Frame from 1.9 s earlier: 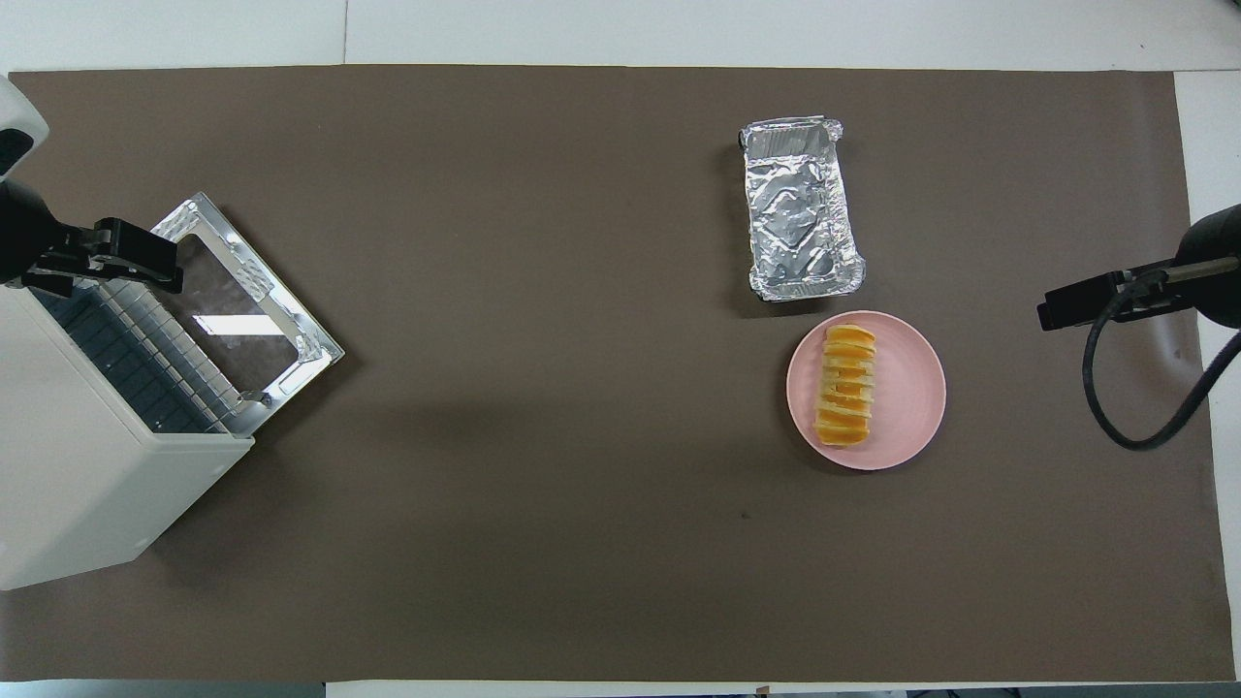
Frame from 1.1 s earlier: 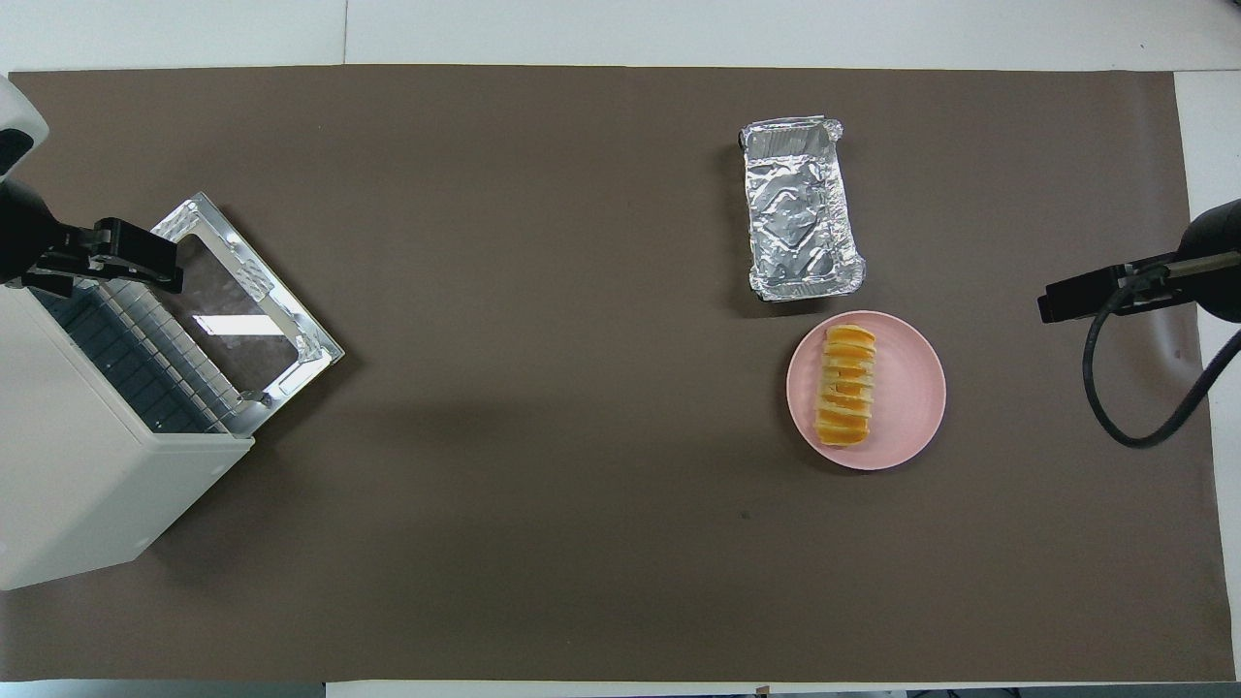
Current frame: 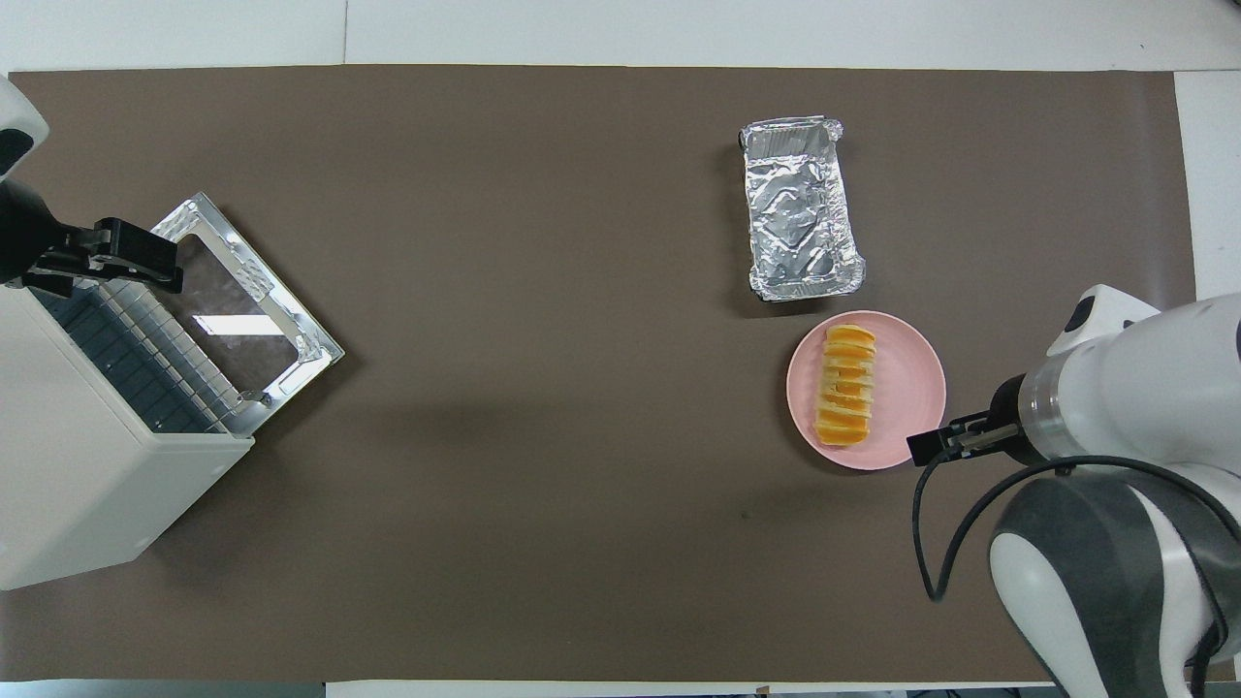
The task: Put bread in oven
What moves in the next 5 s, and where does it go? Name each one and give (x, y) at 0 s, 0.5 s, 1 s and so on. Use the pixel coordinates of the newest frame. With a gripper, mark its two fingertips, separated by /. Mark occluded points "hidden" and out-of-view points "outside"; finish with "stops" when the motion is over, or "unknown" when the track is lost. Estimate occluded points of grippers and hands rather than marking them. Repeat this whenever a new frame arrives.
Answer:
ridged yellow bread: (845, 384) (845, 384) (845, 384) (845, 384) (845, 384) (844, 384) (844, 380) (867, 324) (863, 226) (810, 203) (779, 208)
robot's right gripper: (1006, 423)/(922, 446) (952, 383)/(877, 391) (919, 362)/(846, 362) (901, 368)/(830, 370) (894, 368)/(825, 370) (872, 375)/(812, 377) (851, 376)/(831, 377) (883, 319)/(871, 320) (868, 217)/(857, 218) (806, 171)/(796, 173) (784, 200)/(775, 203)

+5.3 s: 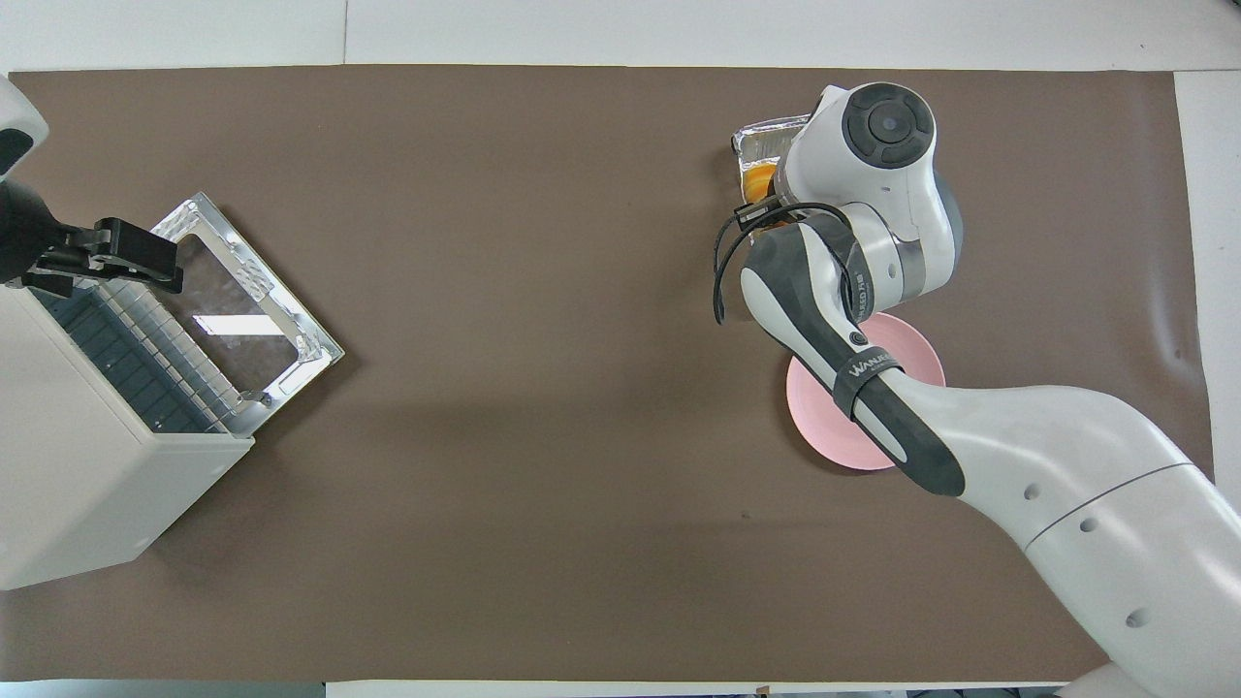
ridged yellow bread: (774, 225) (783, 229) (785, 229) (785, 229) (797, 229) (785, 221) (651, 234) (536, 273) (518, 306) stops
foil tray: (795, 207) (793, 209) (793, 209) (793, 209) (803, 207) (786, 197) (653, 211) (540, 254) (520, 290) stops
robot's right gripper: (780, 211)/(763, 218) (862, 188)/(793, 213) (903, 186)/(836, 212) (889, 202)/(830, 225) (860, 213)/(850, 217) (853, 214)/(852, 214) (704, 225)/(702, 225) (581, 286)/(580, 286) (568, 316)/(566, 316) (602, 314)/(548, 308) (798, 238)/(712, 228)

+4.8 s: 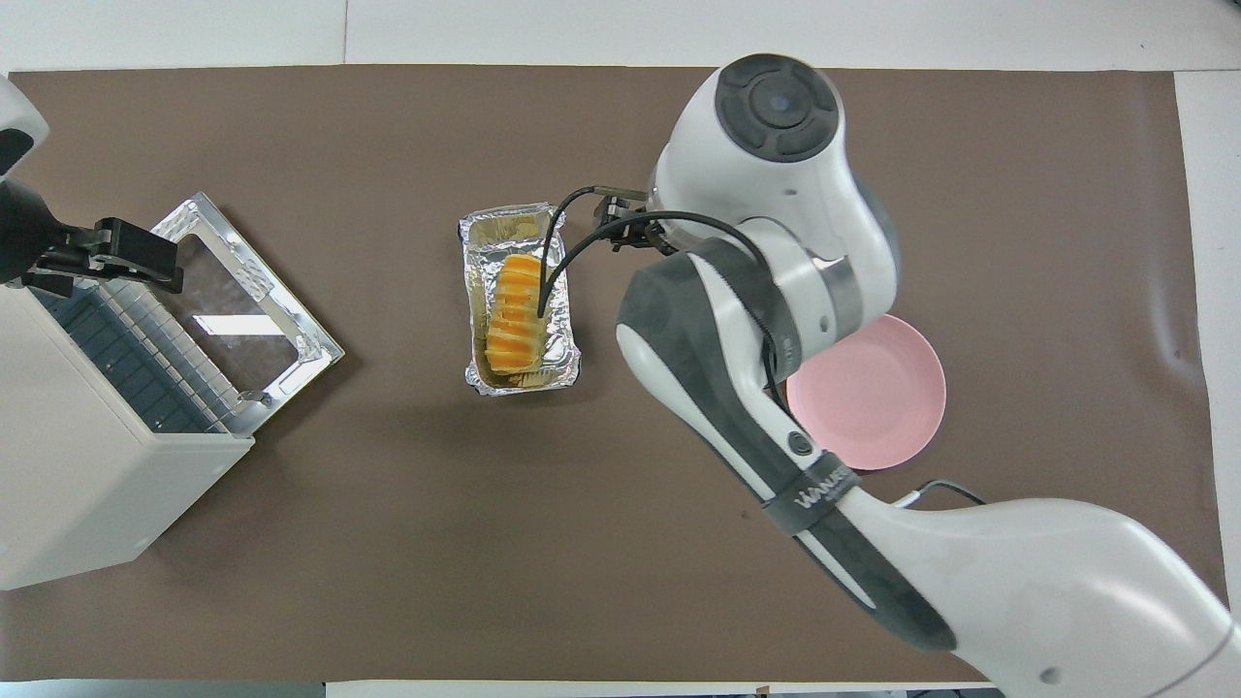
ridged yellow bread: (516, 314) (516, 314) (516, 314) (516, 314) (516, 314) (516, 314) (516, 315) (507, 307) (451, 280) (341, 261) (258, 253)
foil tray: (518, 299) (518, 299) (518, 299) (518, 299) (518, 299) (518, 299) (519, 299) (509, 291) (449, 263) (333, 245) (246, 238)
robot's left gripper: (169, 279)/(64, 285) (299, 271)/(197, 267) (486, 289)/(395, 285) (586, 296)/(507, 297) (608, 305)/(536, 308) (604, 307)/(541, 309) (586, 313)/(552, 314) (565, 310)/(564, 310) (489, 259)/(487, 259) (381, 220)/(379, 221) (298, 212)/(296, 213)
robot's right gripper: (704, 257)/(625, 240) (936, 215)/(845, 221) (984, 222)/(896, 238) (1037, 258)/(944, 273) (1133, 285)/(1026, 300) (1175, 288)/(1064, 300) (1177, 302)/(1067, 314) (1179, 307)/(1069, 319) stops

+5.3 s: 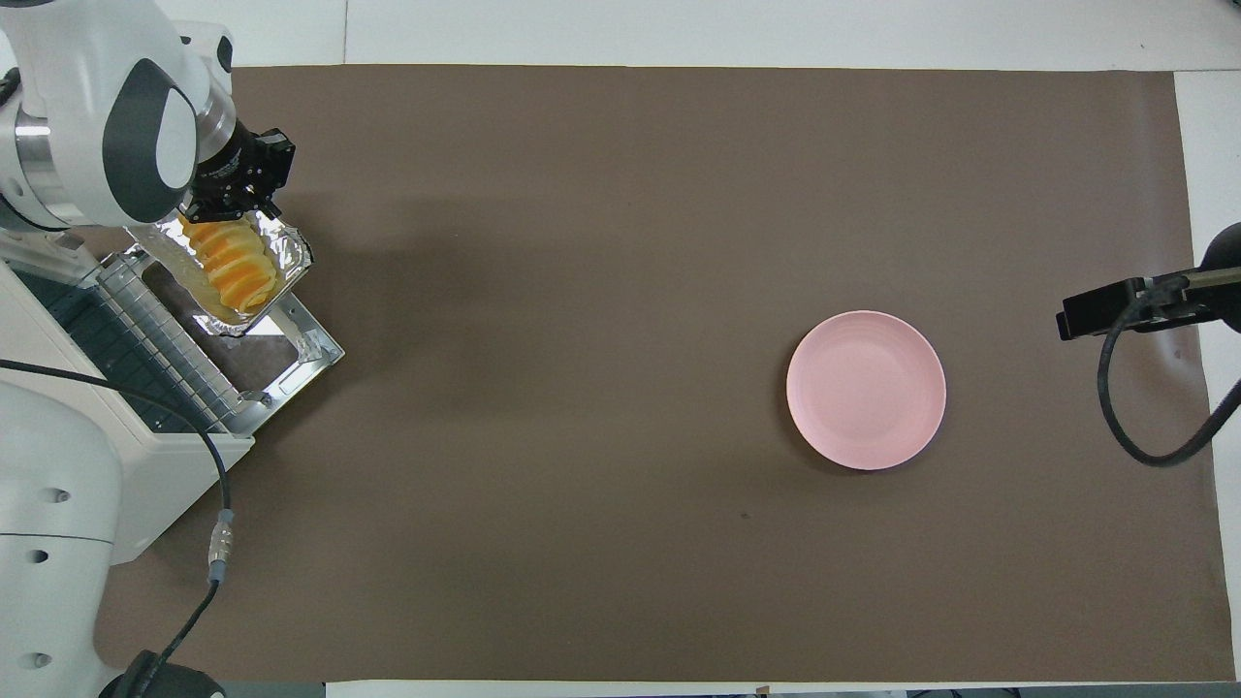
ridged yellow bread: (227, 254) (191, 282) (189, 309) (189, 327) (173, 336) (150, 348) (136, 362) stops
foil tray: (215, 240) (177, 269) (173, 295) (174, 314) (157, 322) (134, 333) (119, 344) stops
robot's left gripper: (268, 210)/(267, 211) (227, 236)/(226, 237) (226, 263)/(225, 264) (226, 283)/(225, 284) (206, 286)/(205, 287) (184, 301)/(183, 302) (171, 319)/(170, 320) (172, 328)/(171, 328) (192, 315)/(146, 343) (208, 301)/(134, 343) (182, 271)/(104, 314)

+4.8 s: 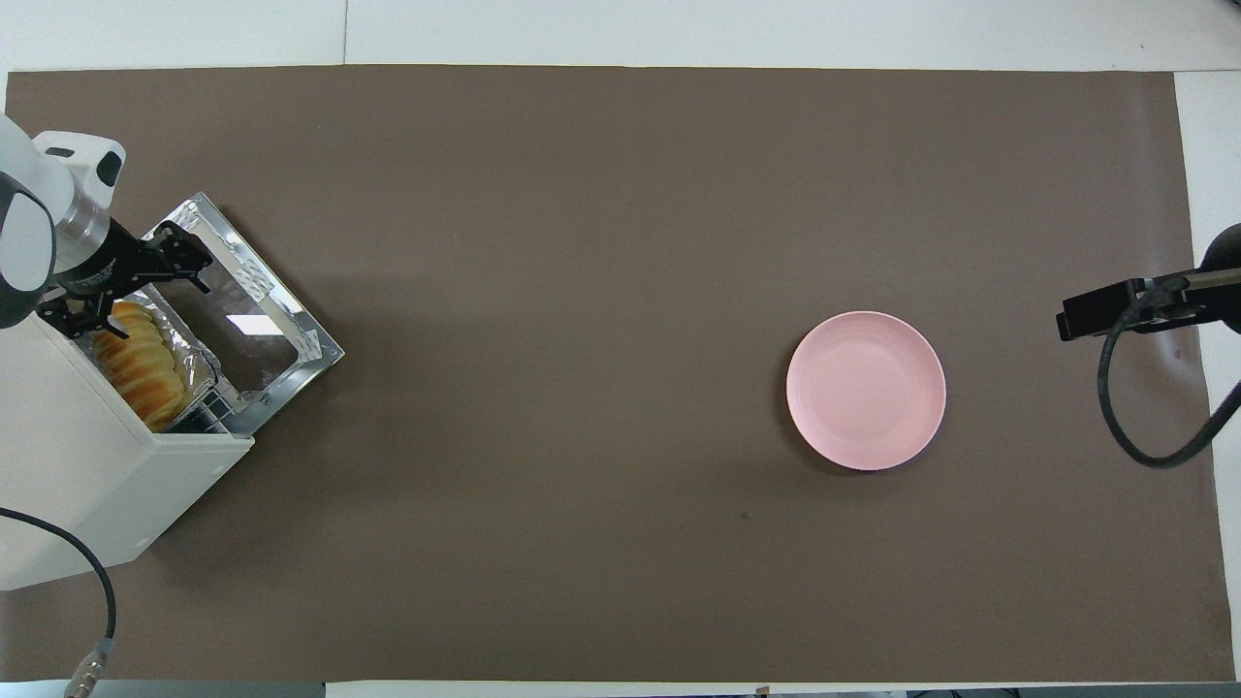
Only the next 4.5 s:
robot's left gripper: (196, 286)/(120, 328) (165, 242)/(83, 286) (91, 234)/outside (62, 243)/outside (100, 242)/outside (141, 253)/(43, 268) (155, 298)/(57, 310) (152, 332)/(52, 345) (157, 334)/(58, 342) (154, 328)/(52, 332)

